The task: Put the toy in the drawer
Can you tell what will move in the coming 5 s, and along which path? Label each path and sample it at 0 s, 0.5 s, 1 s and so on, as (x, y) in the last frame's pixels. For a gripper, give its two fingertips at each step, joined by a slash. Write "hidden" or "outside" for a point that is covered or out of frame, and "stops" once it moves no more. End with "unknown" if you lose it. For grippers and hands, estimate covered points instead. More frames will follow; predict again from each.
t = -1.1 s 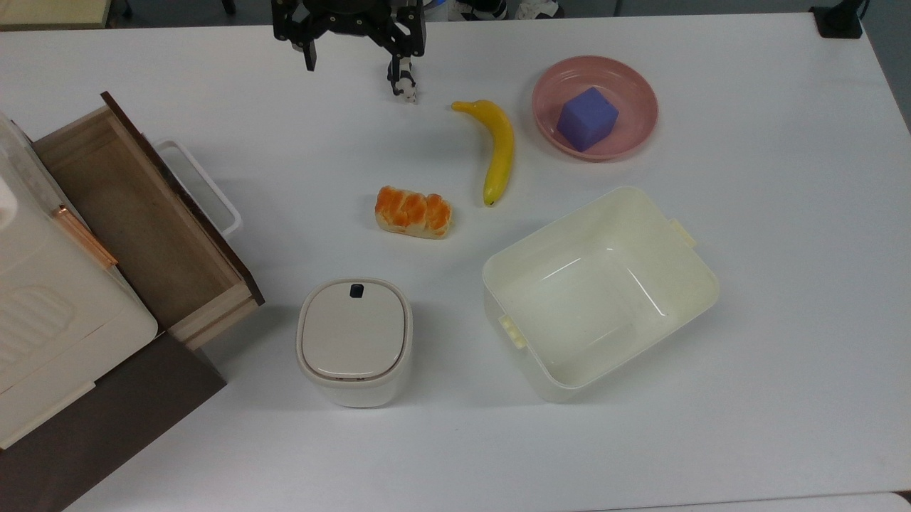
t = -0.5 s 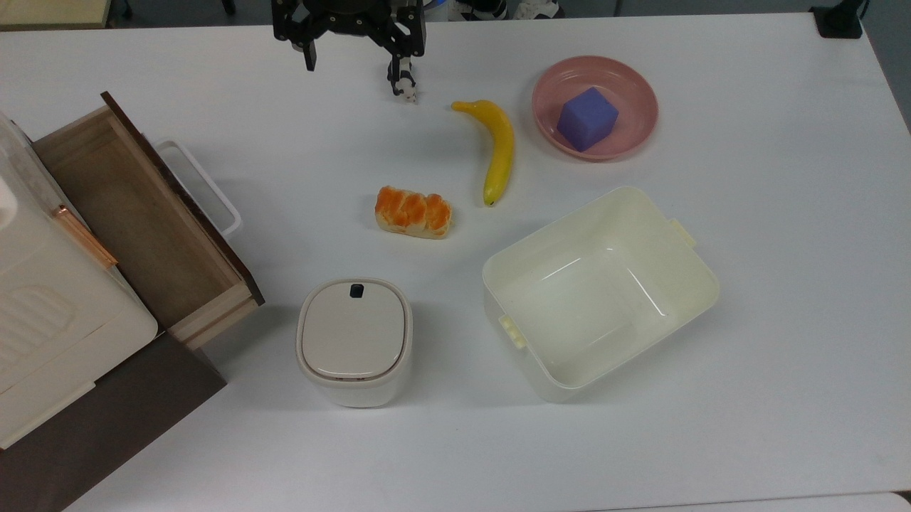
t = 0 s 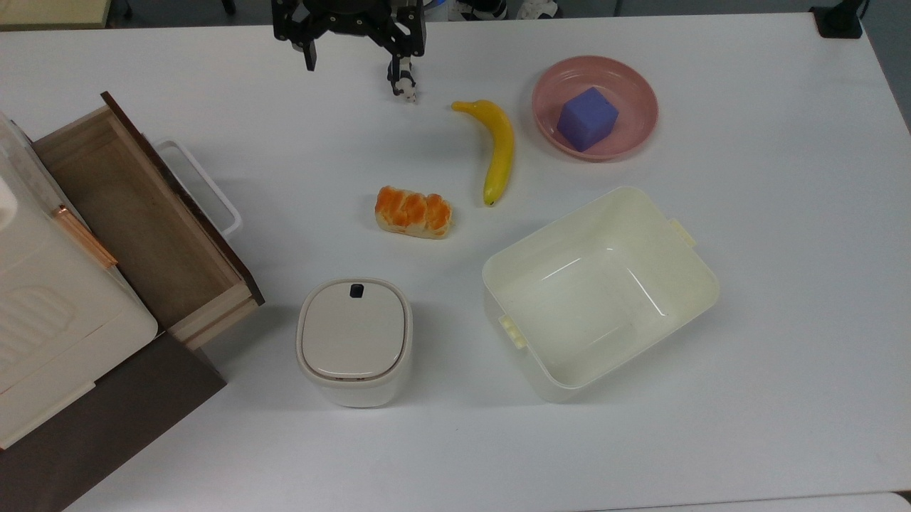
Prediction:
black and white toy panda: (403, 80) (403, 80) (403, 80) (403, 80) hidden hidden hidden hidden (332, 114) (225, 147) (140, 184)
gripper: (315, 64)/(393, 73) (332, 69)/(409, 76) (388, 79)/(462, 80) (407, 88)/(476, 87) (400, 89)/(461, 83) (393, 88)/(445, 79) (405, 80)/(430, 76) (388, 91)/(412, 88) (322, 114)/(350, 114) (193, 150)/(226, 155) (111, 172)/(146, 181)

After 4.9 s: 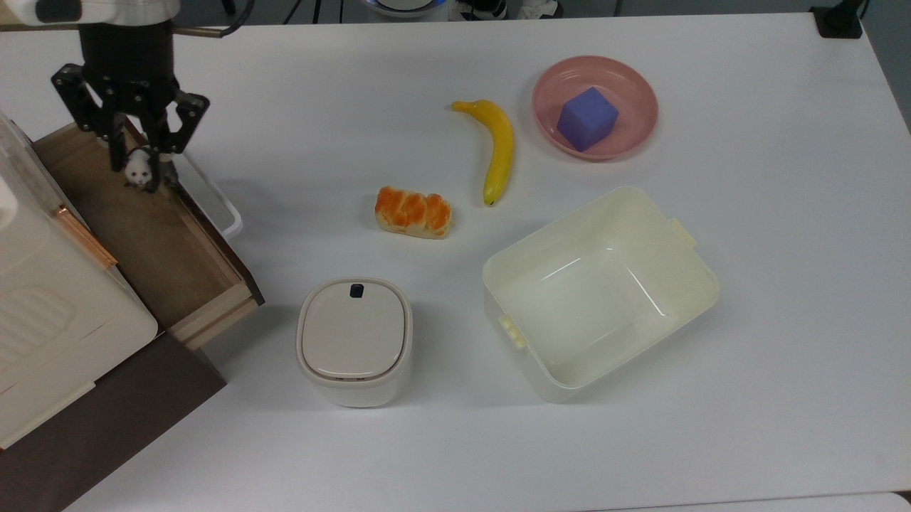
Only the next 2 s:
black and white toy panda: (147, 168) (121, 218) (107, 178) stops
gripper: (122, 168)/(157, 176) (98, 169)/(160, 186) (183, 177)/(265, 197) (297, 125)/(375, 141) (328, 58)/(407, 69)

